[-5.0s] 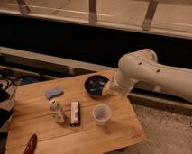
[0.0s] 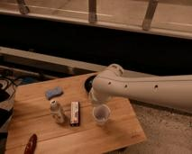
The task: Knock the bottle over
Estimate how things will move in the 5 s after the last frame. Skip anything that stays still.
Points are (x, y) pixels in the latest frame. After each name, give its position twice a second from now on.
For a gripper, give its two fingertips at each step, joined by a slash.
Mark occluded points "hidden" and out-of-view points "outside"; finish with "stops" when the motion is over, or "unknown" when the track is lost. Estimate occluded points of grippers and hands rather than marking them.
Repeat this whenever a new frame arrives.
robot's right gripper: (93, 104)/(95, 104) (91, 105)/(92, 104) (88, 105)/(89, 105) (85, 105)/(87, 104) (85, 105)/(86, 104) (81, 103)/(82, 102) (80, 102)/(82, 101) (80, 101)/(81, 101) (73, 100)/(74, 100) (71, 102)/(73, 102) (73, 104)/(74, 103)

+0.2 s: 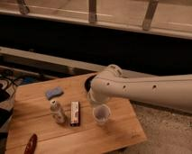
robot's right gripper: (92, 105)/(94, 105) (89, 105)/(91, 104) (87, 105)/(88, 104) (86, 105)/(87, 104) (83, 104)/(85, 103) (81, 102)/(82, 102) (80, 102)/(81, 101) (78, 101)/(79, 100) (71, 101)/(73, 101) (72, 102)/(74, 102) (73, 104)/(75, 104)

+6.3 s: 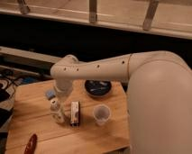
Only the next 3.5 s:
robot's right gripper: (61, 101)/(63, 101) (63, 103)/(64, 102) (67, 105)/(68, 105) (67, 107)/(68, 107) (67, 108)/(69, 108) (69, 109)/(71, 108) (60, 101)/(61, 100) (48, 92)/(49, 91)

